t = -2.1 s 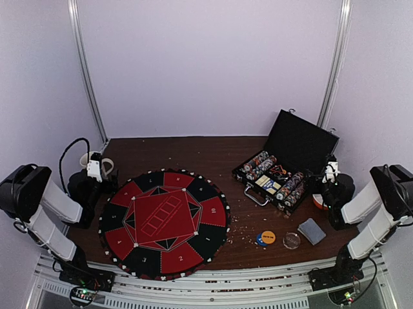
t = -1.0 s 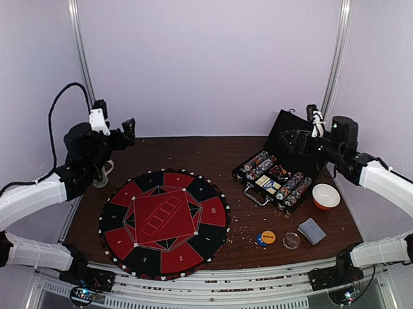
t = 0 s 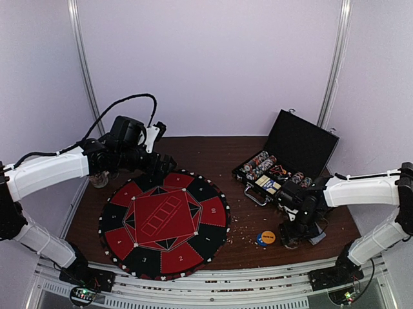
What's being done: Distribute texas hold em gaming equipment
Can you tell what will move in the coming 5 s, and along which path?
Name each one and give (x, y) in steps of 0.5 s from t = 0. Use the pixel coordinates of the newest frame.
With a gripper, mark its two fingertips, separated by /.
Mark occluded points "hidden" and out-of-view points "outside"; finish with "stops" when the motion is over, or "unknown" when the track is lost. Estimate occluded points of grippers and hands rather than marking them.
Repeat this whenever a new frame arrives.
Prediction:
clear round dealer button: (292, 241) (290, 230) (288, 220) hidden hidden (216, 238) stops
right gripper: (283, 242)/(297, 240) (283, 232)/(295, 230) (259, 215)/(270, 213) (217, 217)/(228, 215) (209, 240)/(222, 237) (208, 241)/(223, 236) (256, 237)/(265, 234) (261, 236)/(269, 233) (261, 239)/(270, 236) (263, 243)/(272, 239) (264, 243)/(272, 239)

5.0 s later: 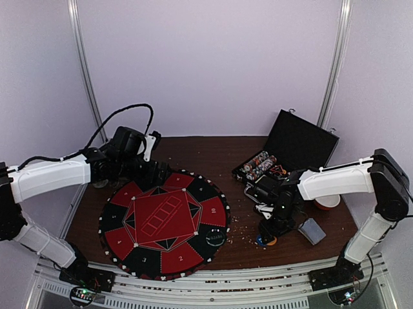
orange big blind button: (270, 239) (270, 235) hidden (219, 166) (210, 167) (201, 167) (190, 168) (174, 171) (158, 174) (149, 183) (148, 200)
left gripper: (170, 173)/(156, 184) (170, 173)/(156, 184) (187, 168)/(177, 176) (204, 166)/(200, 170) (200, 167)/(197, 170) (196, 167)/(195, 169) (189, 168)/(189, 170) (174, 171)/(174, 173) (159, 174)/(158, 176) (150, 183)/(149, 185) (149, 200)/(149, 202)
right gripper: (264, 243)/(272, 239) (265, 238)/(272, 234) (241, 200)/(246, 199) (217, 174)/(221, 174) (217, 175)/(224, 180) (216, 175)/(227, 187) (218, 176)/(231, 189) (226, 176)/(238, 183) (235, 177)/(245, 176) (245, 194)/(254, 190) (257, 231)/(267, 230)

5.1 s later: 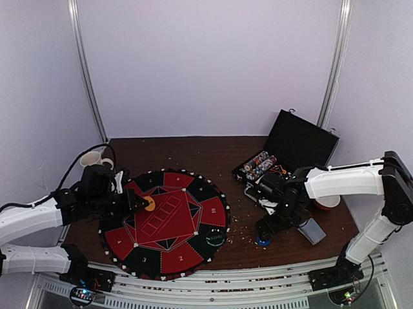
orange big blind button: (148, 203) (149, 196) (148, 194) (146, 192) (145, 192) (144, 191) (144, 189) stops
blue small blind button: (263, 239) (263, 239) hidden hidden hidden hidden hidden hidden hidden (199, 185) hidden
left gripper: (149, 203)/(148, 205) (150, 195)/(149, 197) (148, 193)/(148, 195) (147, 192)/(146, 194) (146, 191)/(145, 193) (145, 191)/(145, 193) (145, 188)/(145, 190) stops
right gripper: (259, 238)/(269, 237) (253, 245)/(265, 245) (254, 244)/(264, 244) (243, 234)/(252, 236) (217, 209)/(224, 210) (202, 192)/(210, 193) (196, 190)/(204, 189) (195, 190)/(204, 189) (194, 190)/(203, 189) (193, 187)/(204, 183) (195, 187)/(205, 185)

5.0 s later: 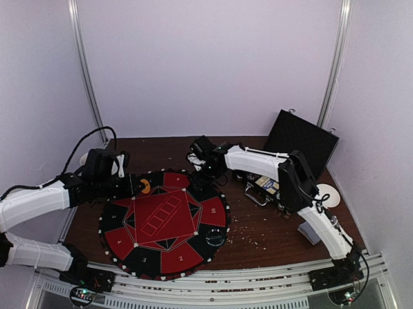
orange big blind button: (144, 186) (144, 185) (144, 185) (146, 183) (146, 181) (145, 179) (144, 178) (144, 178) (144, 178) (142, 176) (139, 169)
left gripper: (145, 185)/(145, 187) (145, 184)/(145, 186) (146, 184)/(145, 186) (147, 182)/(146, 184) (147, 180)/(146, 182) (146, 179)/(145, 181) (145, 178)/(145, 180) (145, 178)/(145, 180) (145, 178)/(144, 180) (144, 176)/(143, 177) (141, 169)/(140, 170)
right gripper: (195, 187)/(205, 185) (195, 186)/(204, 185) (192, 180)/(201, 180) (188, 175)/(196, 176) (190, 181)/(198, 181) (198, 189)/(206, 189) (197, 185)/(207, 183) (195, 180)/(205, 178) (194, 189)/(203, 189) (188, 211)/(198, 211) (173, 253)/(183, 254)

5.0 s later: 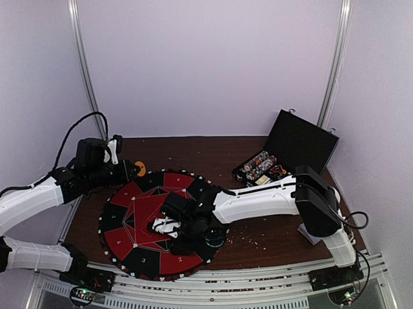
orange big blind button: (139, 169) (136, 166) (135, 168) (133, 175) (129, 188) (127, 191) stops
left gripper: (141, 169)/(140, 171) (138, 166)/(137, 168) (137, 168)/(136, 170) (135, 175)/(134, 177) (131, 188)/(130, 190) (129, 190)/(128, 192) (129, 188)/(127, 191) (126, 187)/(121, 195) (129, 179)/(123, 188) (137, 169)/(131, 177) (149, 168)/(141, 176)
right gripper: (174, 252)/(184, 253) (152, 272)/(162, 273) (146, 271)/(157, 272) (175, 225)/(188, 229) (213, 182)/(227, 189) (218, 183)/(233, 190) (218, 184)/(234, 190) (218, 183)/(233, 189) (224, 174)/(238, 180) (233, 161)/(246, 167) (249, 154)/(260, 160)

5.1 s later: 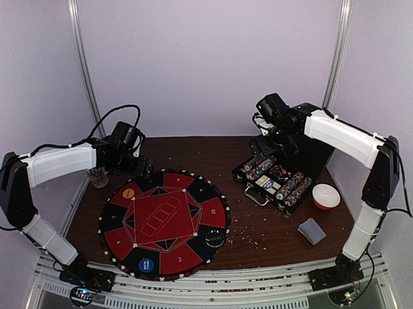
left gripper: (152, 169)/(143, 176) (161, 157)/(152, 165) (162, 152)/(153, 161) (161, 153)/(152, 161) stops
right gripper: (252, 153)/(263, 159) (253, 165)/(263, 169) (246, 172)/(255, 175) (248, 170)/(256, 172) (247, 172)/(255, 173) (245, 173)/(253, 174) (241, 174)/(250, 177) (241, 171)/(250, 173) stops

